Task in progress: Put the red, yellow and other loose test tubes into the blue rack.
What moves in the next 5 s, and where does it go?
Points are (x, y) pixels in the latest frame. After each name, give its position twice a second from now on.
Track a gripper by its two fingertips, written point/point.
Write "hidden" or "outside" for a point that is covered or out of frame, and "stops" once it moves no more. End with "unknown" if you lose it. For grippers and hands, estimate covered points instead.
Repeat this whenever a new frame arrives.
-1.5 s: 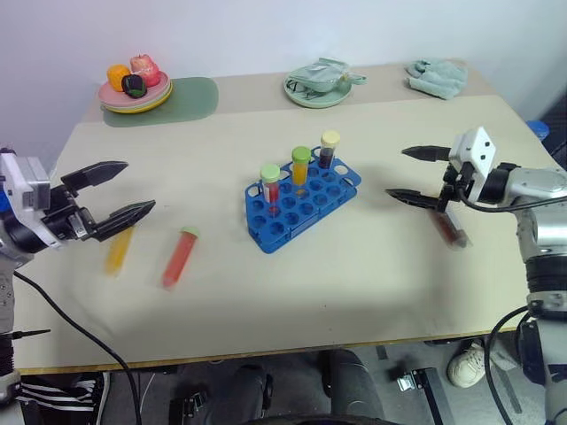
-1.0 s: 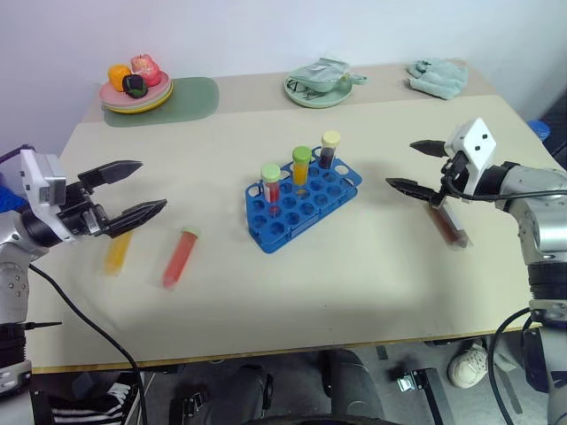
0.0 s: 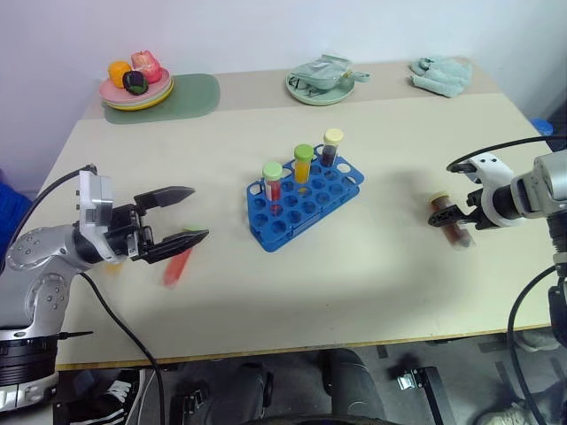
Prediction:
dark brown test tube with cream cap: (451, 221) (448, 217) (444, 212) (415, 183) (362, 155) (346, 154) (333, 156) (336, 156) (336, 156) (338, 168) (341, 168)
yellow test tube with green cap: (120, 244) (118, 246) (116, 248) (114, 249) (112, 250) (104, 255) (104, 255) (104, 255) (104, 255) (104, 255) (109, 252)
red test tube with light green cap: (182, 255) (179, 256) (177, 258) (176, 259) (175, 260) (168, 263) (168, 263) (168, 263) (168, 263) (168, 263) (173, 261)
left gripper: (196, 190)/(209, 231) (195, 192)/(209, 233) (195, 193)/(208, 235) (192, 186)/(206, 226) (186, 176)/(202, 214) (183, 176)/(199, 212) (180, 174)/(197, 212) (179, 179)/(196, 215) (178, 181)/(195, 217) (178, 184)/(195, 220) (155, 197)/(169, 227)
right gripper: (428, 221)/(439, 220) (429, 217)/(438, 216) (430, 213)/(437, 212) (407, 185)/(408, 184) (366, 150)/(351, 156) (353, 146)/(334, 153) (340, 147)/(321, 154) (343, 147)/(324, 154) (342, 147)/(323, 154) (350, 143)/(314, 159) (368, 166)/(345, 198)

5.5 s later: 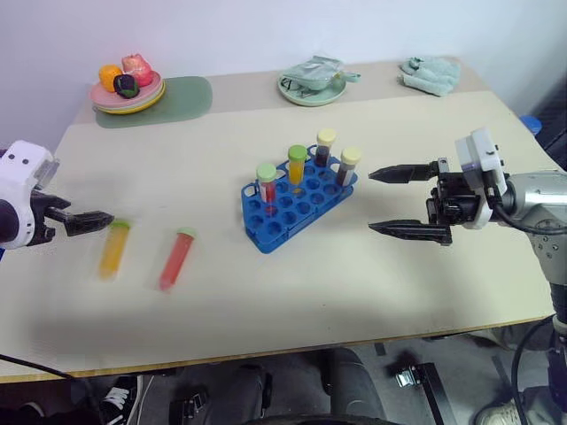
dark brown test tube with cream cap: (346, 168) (343, 168) (345, 168) (346, 168) (347, 168) (348, 169) (350, 170) (352, 170) (353, 171) (353, 171) (359, 172)
yellow test tube with green cap: (114, 249) (111, 251) (112, 251) (113, 249) (127, 215) (162, 129) (231, 129) (280, 154) (324, 175) (335, 174) (342, 176)
red test tube with light green cap: (177, 259) (175, 260) (175, 259) (177, 259) (178, 258) (179, 257) (180, 256) (183, 256) (184, 255) stops
left gripper: (114, 217)/(108, 223) (108, 227)/(102, 230) (128, 231)/(120, 235) (127, 241)/(120, 244) (138, 211)/(136, 215) (171, 126)/(177, 136) (233, 125)/(243, 139) (279, 149)/(289, 164) (319, 171)/(329, 188) (330, 171)/(340, 186) (336, 174)/(347, 188)
right gripper: (369, 175)/(368, 225) (371, 185)/(374, 236) (369, 187)/(370, 239) (371, 187)/(370, 238) (374, 183)/(371, 232) (382, 172)/(372, 219) (392, 168)/(379, 213) (404, 167)/(387, 211) (413, 166)/(393, 209) stops

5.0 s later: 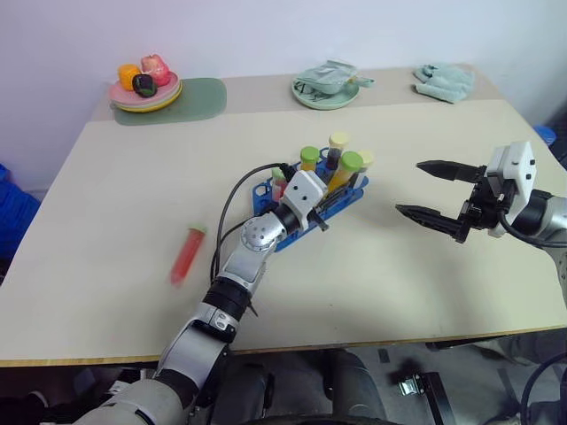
dark brown test tube with cream cap: (359, 172) (359, 172) (359, 172) (359, 172) (359, 172) (351, 170) stops
yellow test tube with green cap: (342, 176) (338, 179) (330, 189) (330, 189) (330, 189) (323, 189) stops
red test tube with light green cap: (188, 254) (188, 254) (188, 254) (188, 254) (188, 254) (182, 257) (180, 257) (177, 259) (177, 259) (176, 256) (194, 223)
left gripper: (336, 174)/(347, 188) (332, 174)/(345, 188) (326, 166)/(357, 197) (320, 140)/(354, 174) (232, 57)/(279, 86) (157, 135)/(195, 156) (160, 228)/(152, 229) (170, 251)/(162, 251) (184, 259)/(174, 256) (191, 259)/(181, 256) (202, 221)/(201, 225)
right gripper: (415, 165)/(395, 206) (416, 164)/(395, 205) (417, 158)/(395, 200) (417, 156)/(395, 197) (419, 157)/(397, 197) (411, 158)/(392, 198) (404, 158)/(386, 199) stops

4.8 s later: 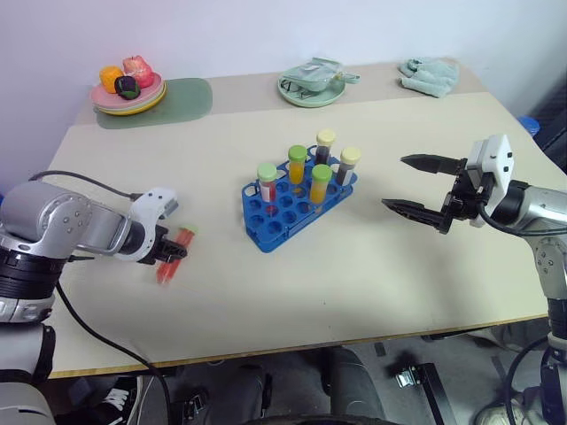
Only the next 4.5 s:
red test tube with light green cap: (175, 253) (222, 178) (257, 162) (284, 187) (302, 198) (305, 195) (302, 197) (297, 204) (294, 208) (291, 208)
left gripper: (187, 253)/(180, 252) (224, 174)/(232, 183) (255, 156)/(268, 172) (281, 179)/(292, 198) (298, 189)/(309, 209) (300, 188)/(314, 205) (295, 189)/(315, 210) (275, 183)/(300, 213) (238, 178)/(260, 216) (192, 171)/(211, 207)
right gripper: (400, 159)/(381, 200) (403, 159)/(384, 199) (410, 159)/(390, 200) (418, 161)/(397, 201) (421, 163)/(400, 204) (422, 163)/(401, 203) (423, 160)/(402, 201) (423, 156)/(402, 197) (426, 162)/(406, 202) (439, 184)/(419, 221)

